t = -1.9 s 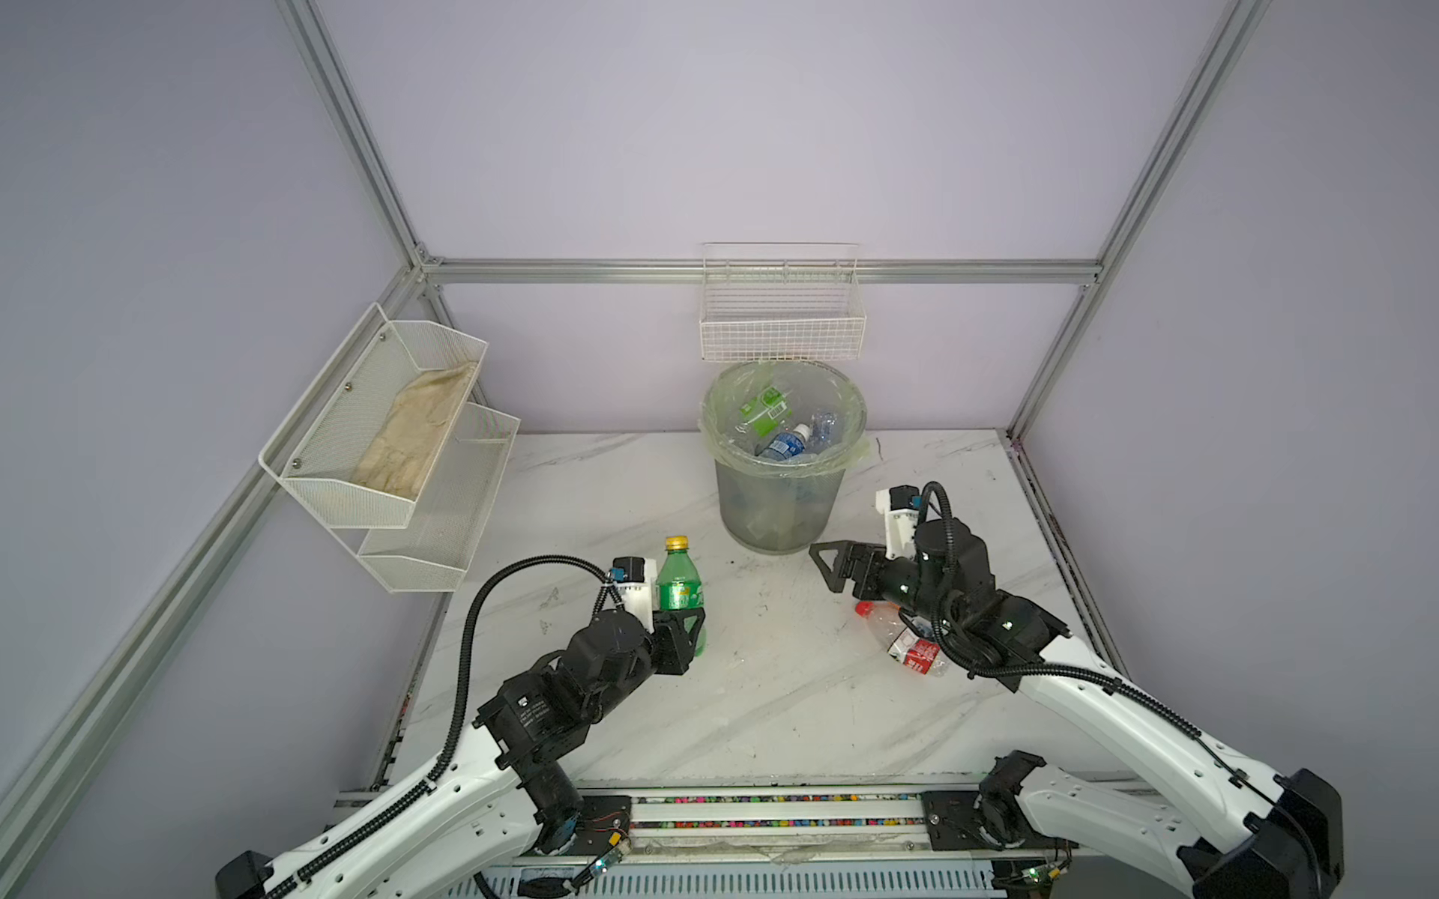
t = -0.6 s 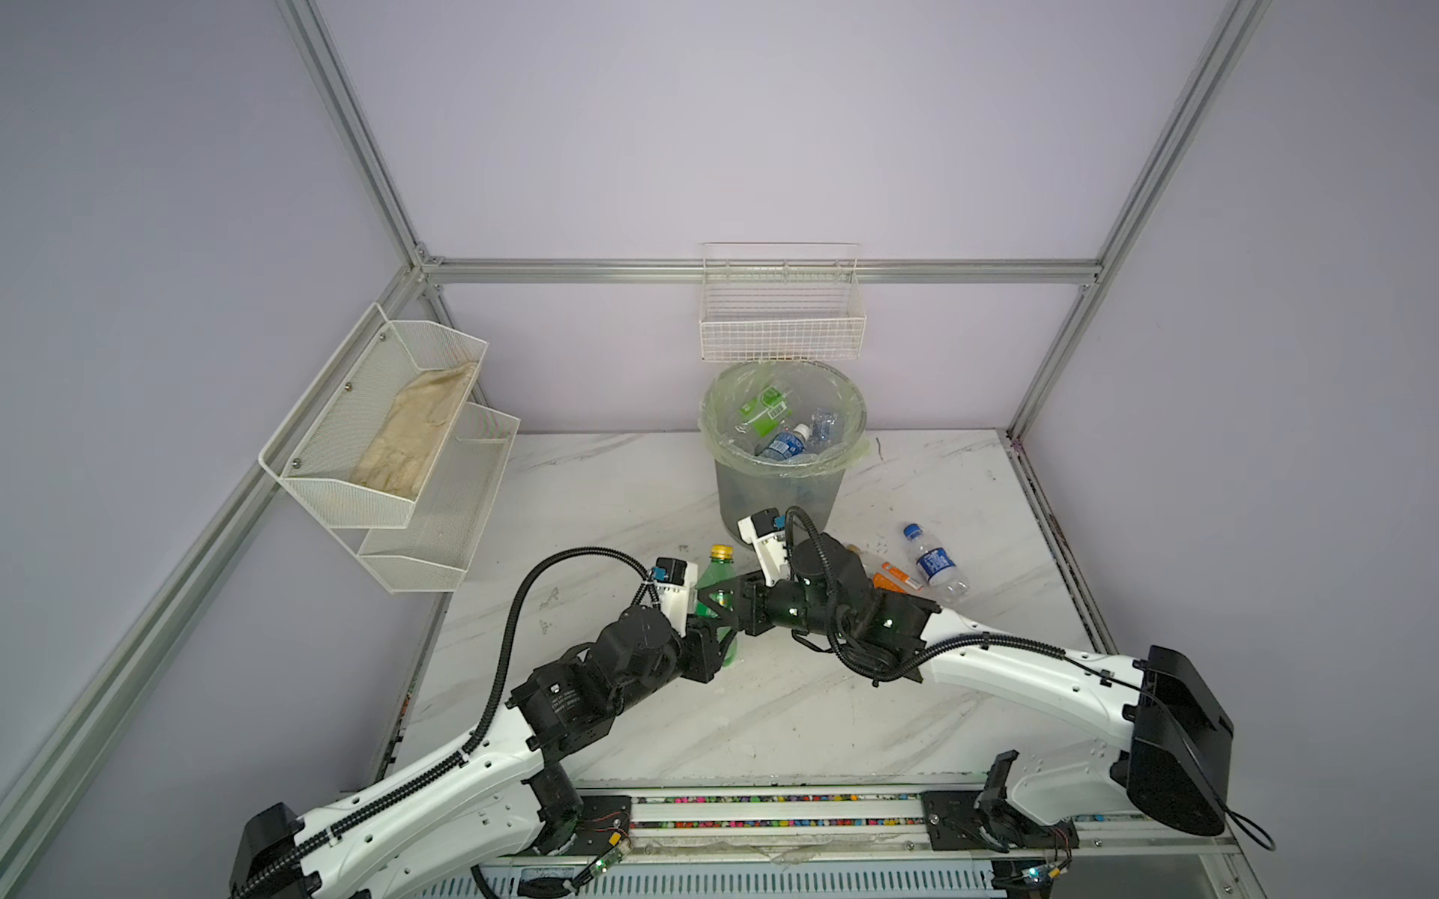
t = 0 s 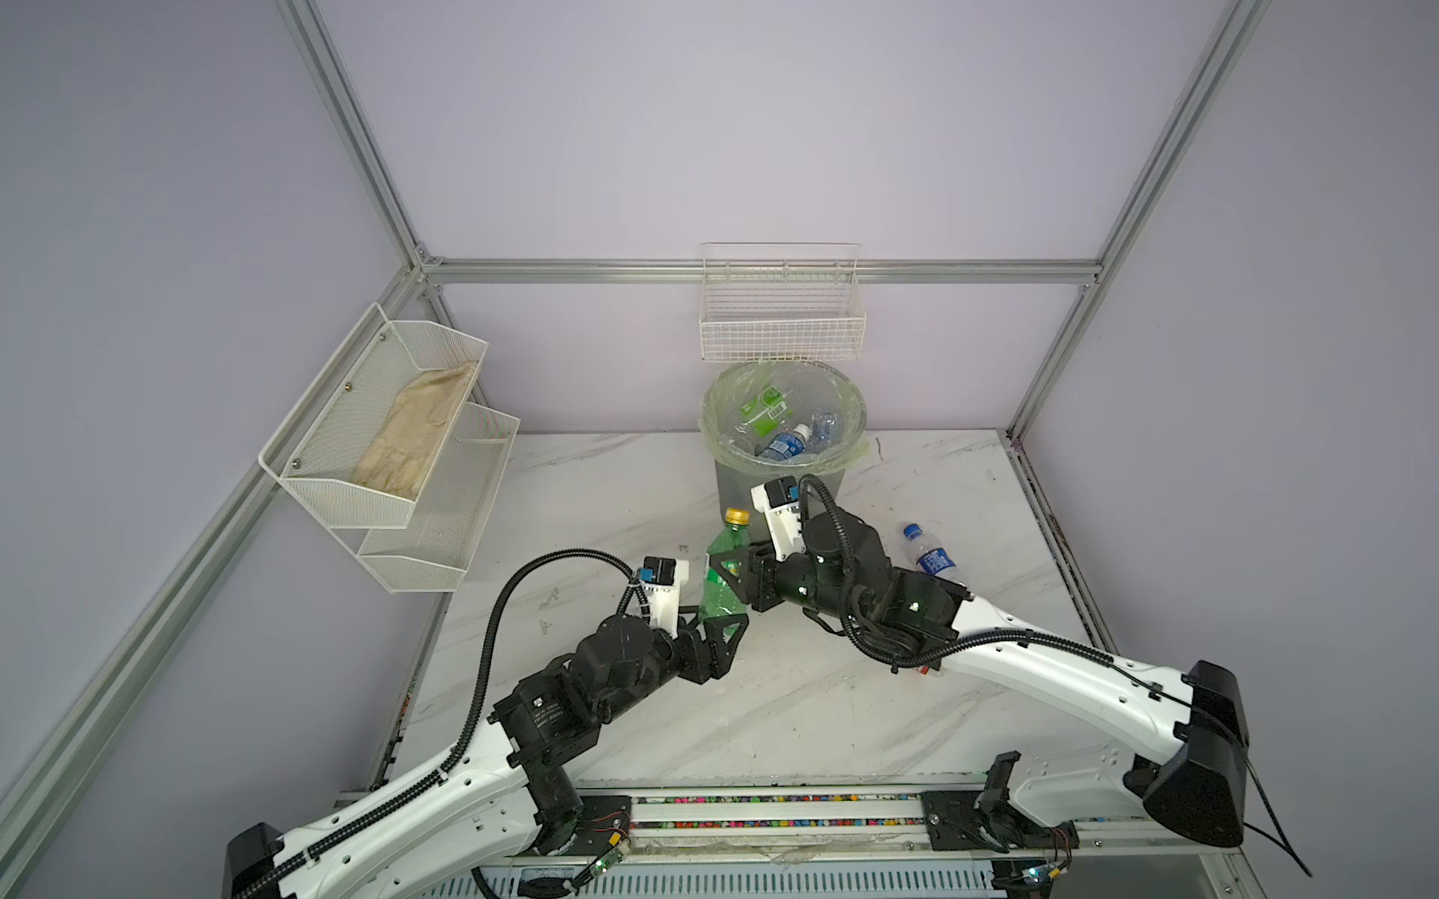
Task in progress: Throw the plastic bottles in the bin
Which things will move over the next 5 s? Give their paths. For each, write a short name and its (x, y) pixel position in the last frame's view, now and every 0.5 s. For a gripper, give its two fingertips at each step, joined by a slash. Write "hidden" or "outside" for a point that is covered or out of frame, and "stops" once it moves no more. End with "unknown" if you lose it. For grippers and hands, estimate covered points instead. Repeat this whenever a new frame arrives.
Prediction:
green bottle with yellow cap: (726, 571) (809, 487) (901, 450) (921, 398) (803, 337) (762, 425) stops
robot's left gripper: (705, 609)/(745, 618) (697, 615)/(739, 624) (698, 617)/(740, 625) (697, 618)/(740, 626) (694, 619)/(737, 628) (670, 618)/(712, 627) (667, 628)/(712, 633) (627, 639)/(683, 635) (614, 639)/(676, 633) (613, 632)/(674, 623) (602, 641)/(659, 626)
robot's right gripper: (713, 558)/(733, 551) (793, 467)/(817, 459) (906, 429)/(930, 425) (903, 386)/(931, 381) (789, 320)/(823, 317) (746, 379)/(806, 371) (785, 369)/(847, 365) (811, 405)/(870, 400) (818, 475)/(873, 471) (835, 517)/(888, 519) (839, 538)/(889, 543)

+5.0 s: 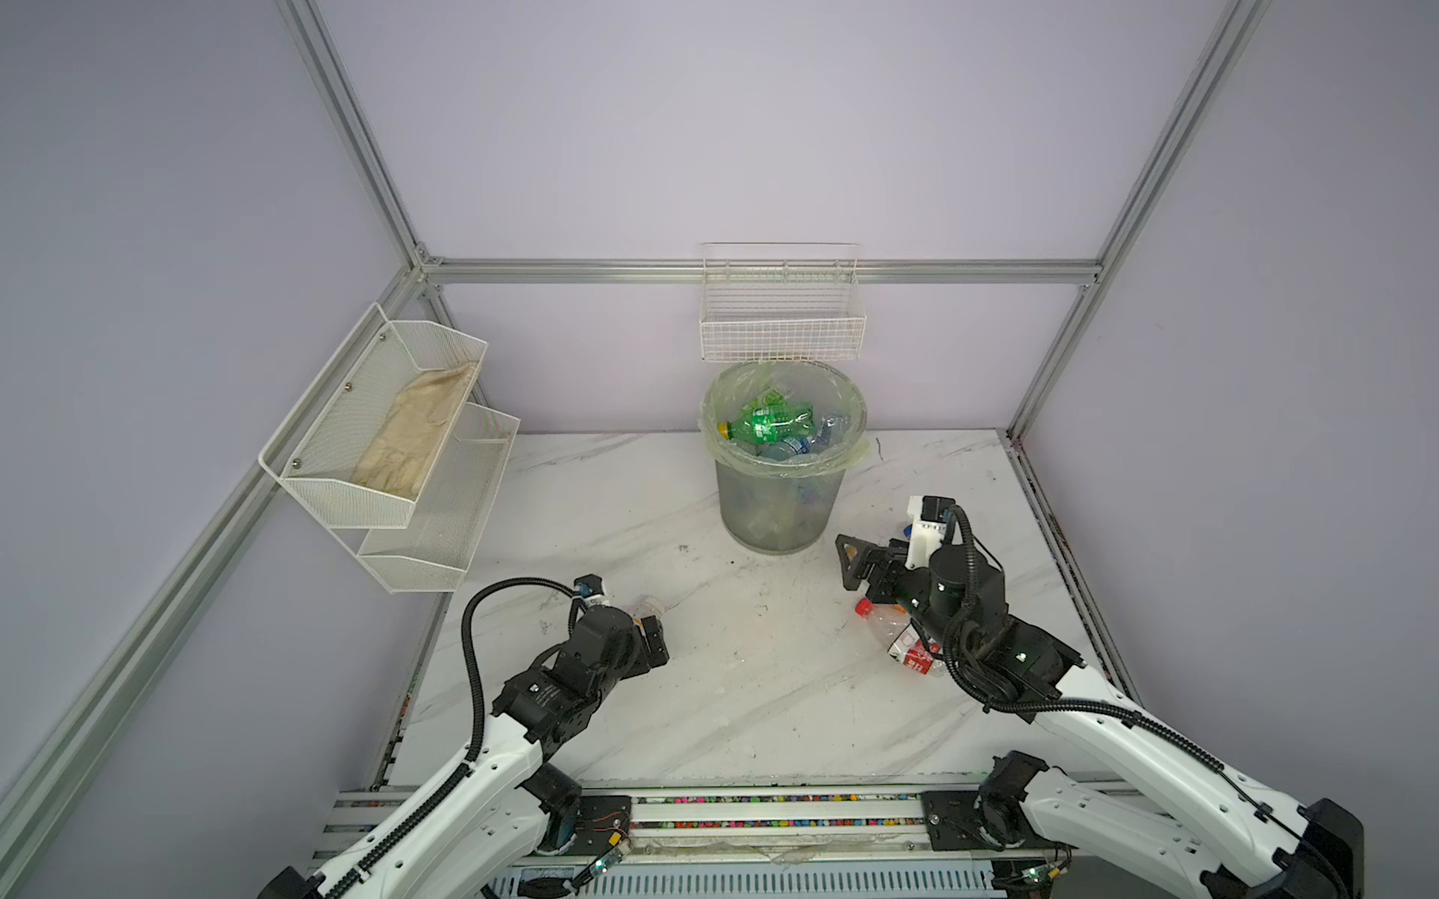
clear bottle with white cap: (632, 634) (632, 634) (635, 643) (640, 650) (645, 638) (631, 619) (608, 598) (608, 561) (616, 520) (623, 479) (684, 430)
robot's left gripper: (602, 641)/(659, 626) (600, 639)/(656, 621) (611, 662)/(663, 646) (636, 654)/(665, 645) (635, 642)/(664, 633) (623, 624)/(653, 617) (604, 600)/(635, 595) (597, 578)/(628, 576) (609, 535)/(641, 536) (622, 478)/(654, 482) (643, 431)/(674, 436)

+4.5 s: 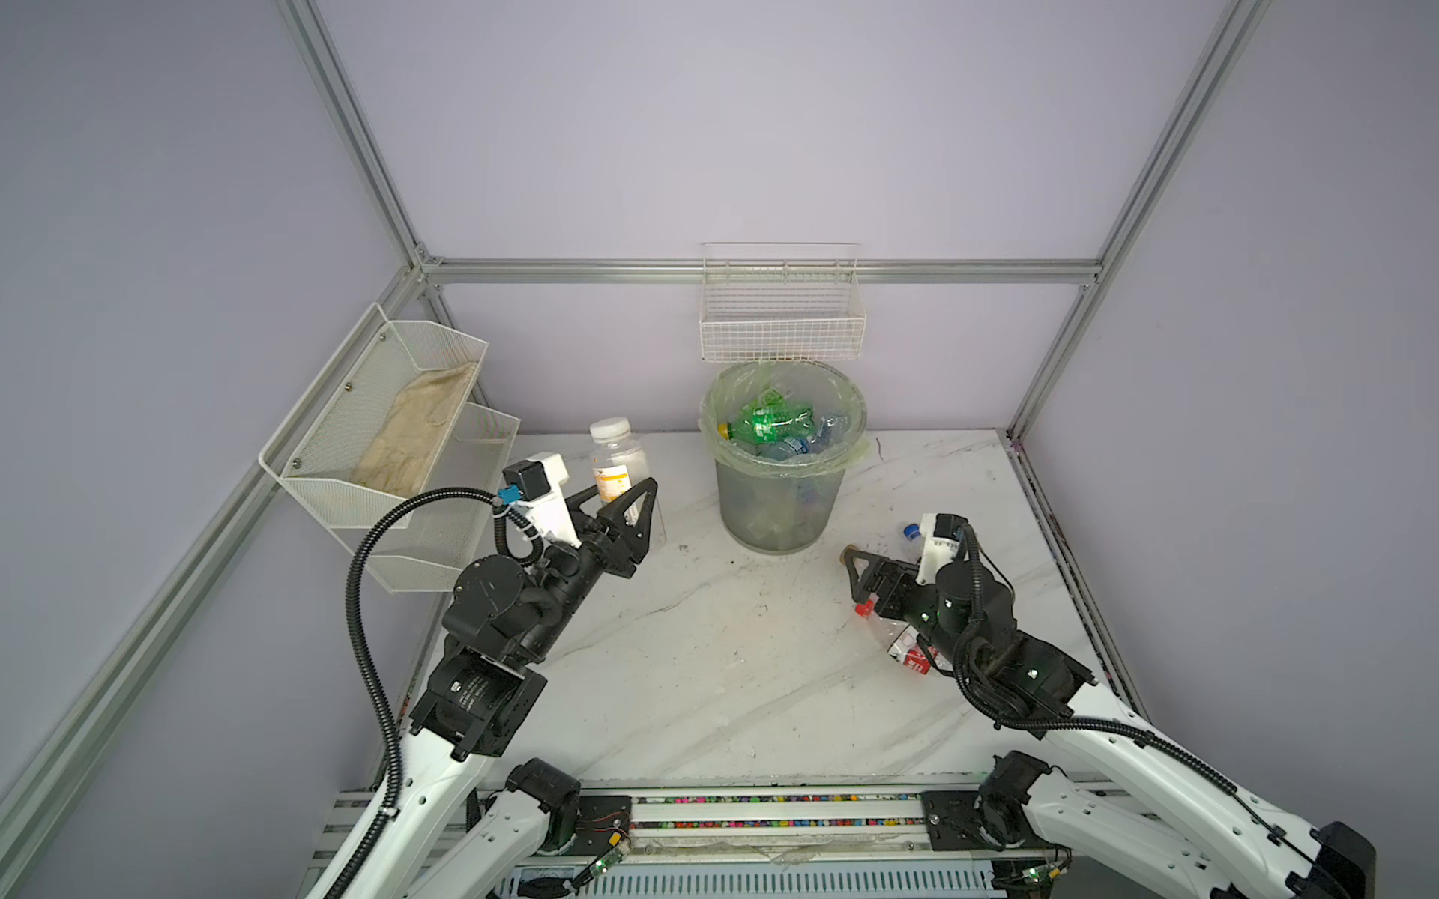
clear bottle with white cap: (623, 479) (684, 430) (745, 382) (823, 357) (819, 386) (807, 417) (801, 436) stops
red-label bottle with red cap: (904, 638) (904, 638) (904, 638) (904, 638) (904, 638) (904, 638) (904, 638) (904, 638) (904, 638) (893, 648) (877, 662)
robot's left gripper: (622, 478)/(654, 482) (643, 431)/(674, 436) (706, 378)/(742, 388) (812, 354)/(845, 361) (787, 363)/(850, 374) (754, 313)/(826, 327) (706, 335)/(780, 358) (698, 393)/(768, 414) (674, 444)/(741, 461) (645, 472)/(711, 486) (639, 483)/(704, 495)
robot's right gripper: (848, 553)/(893, 565) (849, 558)/(894, 569) (854, 560)/(900, 572) (871, 568)/(916, 580) (881, 574)/(927, 587) (873, 575)/(919, 588) (866, 575)/(915, 591) (870, 577)/(923, 599) (876, 592)/(931, 616) (912, 598)/(963, 631) (890, 616)/(933, 651)

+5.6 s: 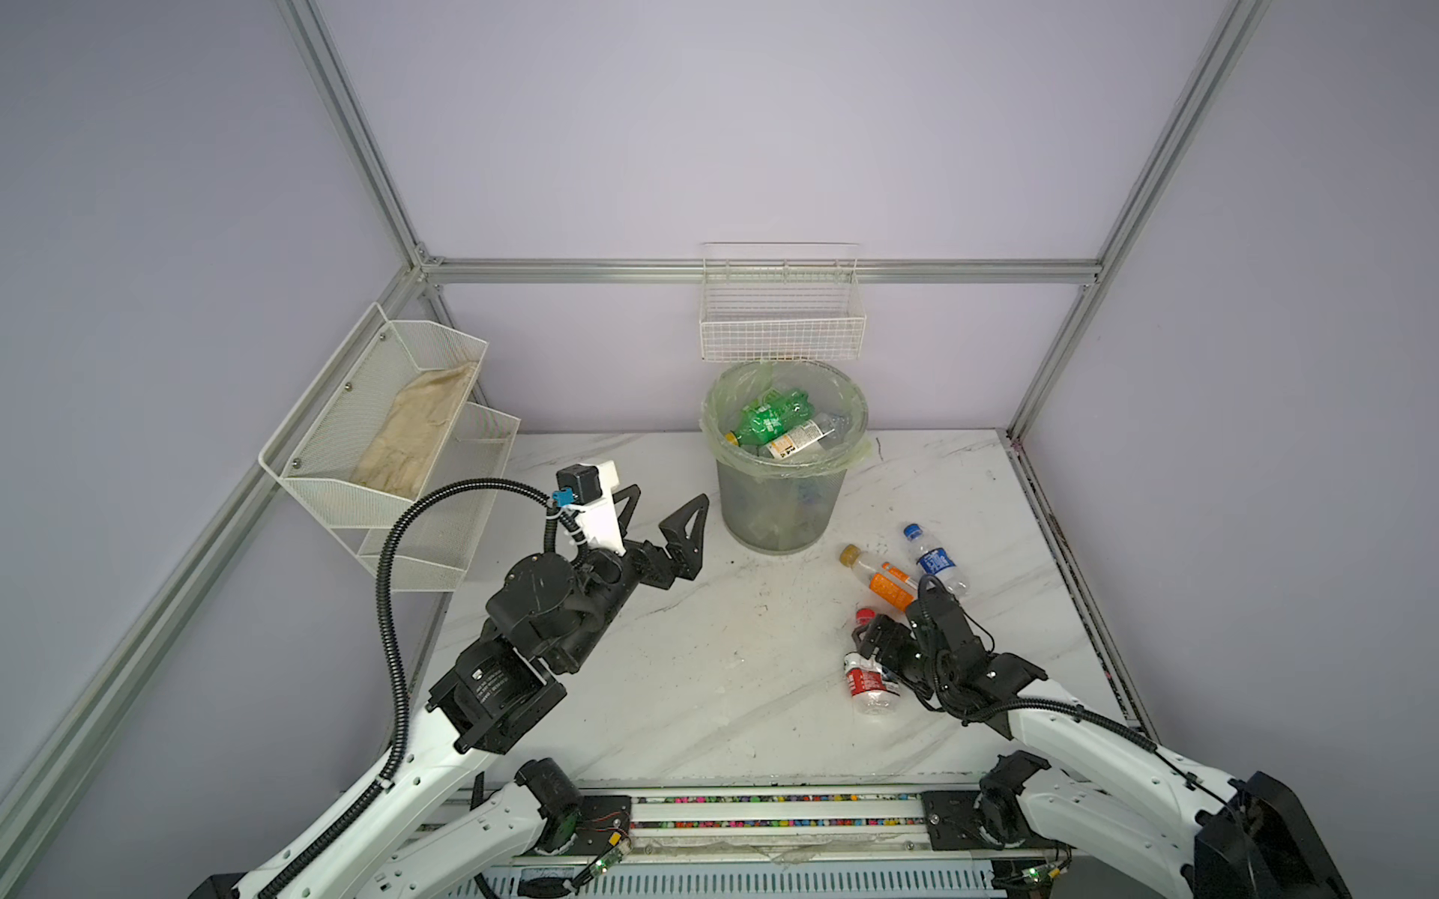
red-label bottle with red cap: (868, 663) (843, 654) (833, 644) (831, 605) (849, 526) (885, 481) (904, 455) (923, 404) (837, 390) (806, 384) (809, 382)
robot's left gripper: (639, 488)/(704, 498) (630, 490)/(695, 499) (618, 498)/(682, 505) (625, 525)/(687, 530) (633, 574)/(689, 575) (644, 611)/(696, 607) (646, 621)/(695, 616) (644, 623)/(694, 618) (639, 627)/(688, 622) (626, 636)/(675, 630) (626, 639)/(676, 632)
robot's right gripper: (856, 633)/(896, 662) (823, 655)/(857, 671) (817, 654)/(850, 670) (812, 600)/(843, 613) (831, 522)/(863, 532) (885, 487)/(898, 490) (910, 455)/(921, 458) (924, 408)/(936, 411) (796, 348)/(809, 351) (757, 404)/(812, 412) (813, 388)/(870, 400)

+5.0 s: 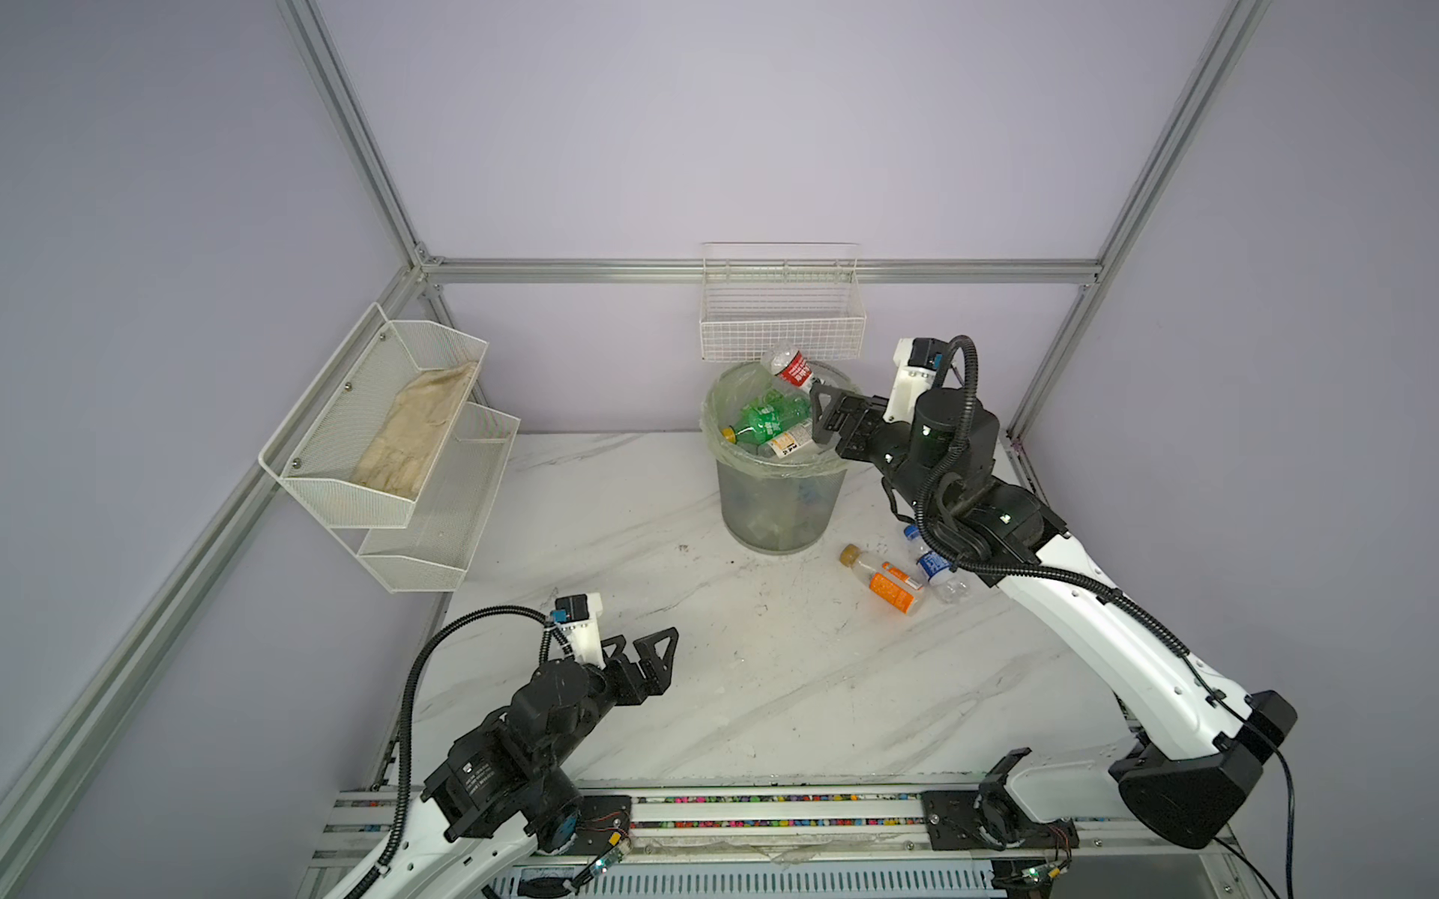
orange-label bottle: (886, 580) (886, 580) (886, 580) (886, 580) (884, 581) (881, 582) (877, 584) (881, 584) (890, 573) (911, 504) (943, 453)
robot's right gripper: (813, 388)/(870, 400) (867, 412)/(927, 429) (899, 463)/(957, 488) (889, 523)/(941, 547) (894, 550)/(942, 577) (883, 566)/(928, 593) (871, 574)/(910, 599) (864, 592)/(898, 608) (870, 583)/(898, 596) (887, 497)/(913, 508) (916, 464)/(941, 474)

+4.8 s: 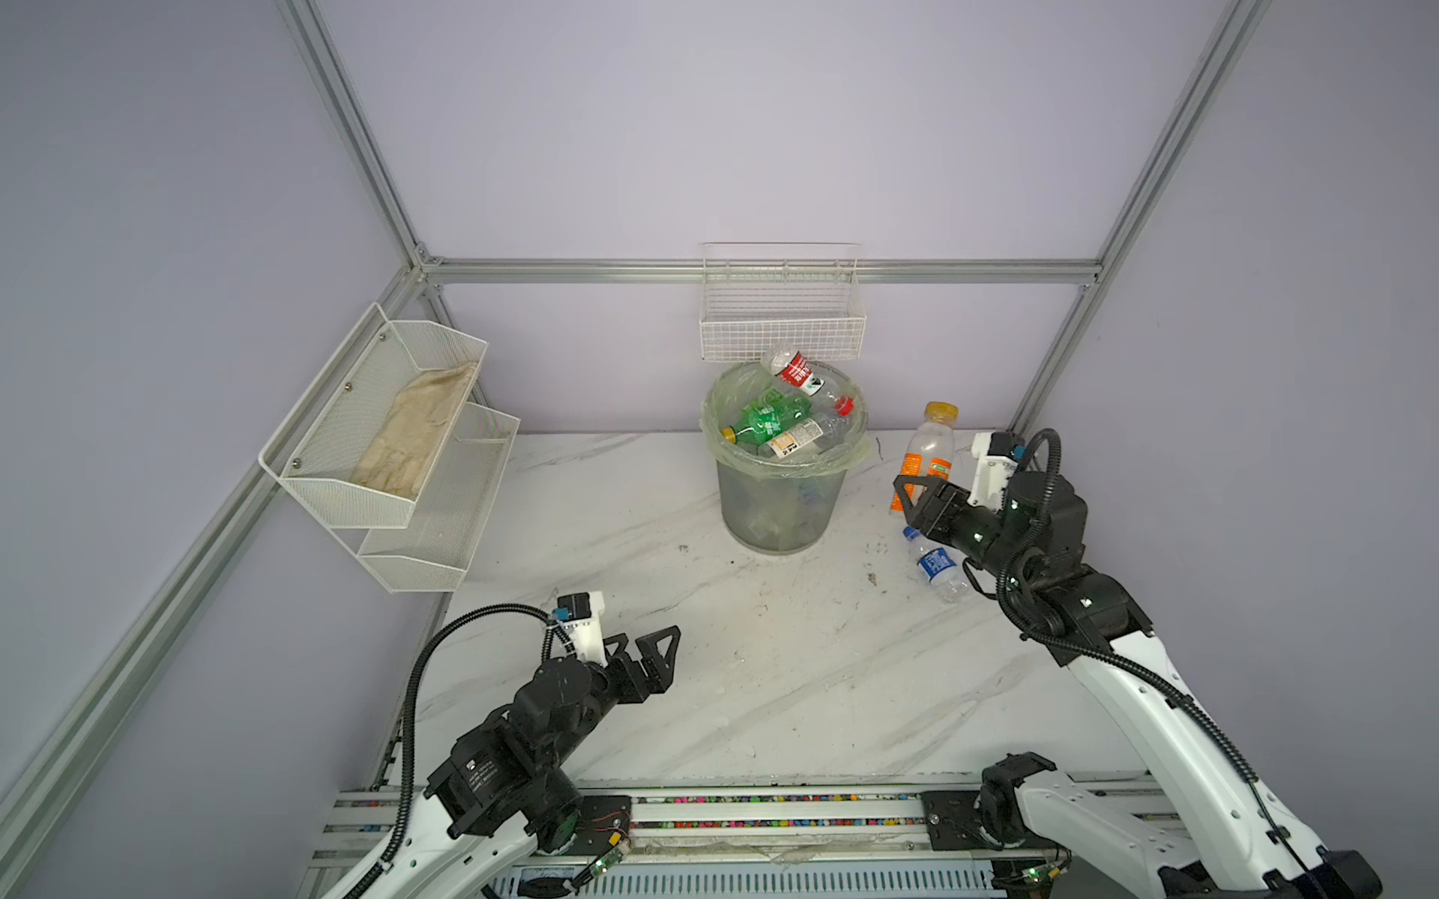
orange-label bottle: (924, 463) (971, 440) (1000, 434) (1010, 422) (913, 372) (851, 398) (789, 423) (764, 434) stops
robot's right gripper: (898, 481)/(923, 491) (939, 460)/(963, 470) (967, 456)/(992, 466) (972, 442)/(995, 451) (796, 380)/(824, 389) (794, 387)/(843, 406) (827, 382)/(879, 404) (878, 441)/(935, 464) (922, 515)/(976, 541) (926, 548)/(978, 573) (919, 553)/(970, 578)

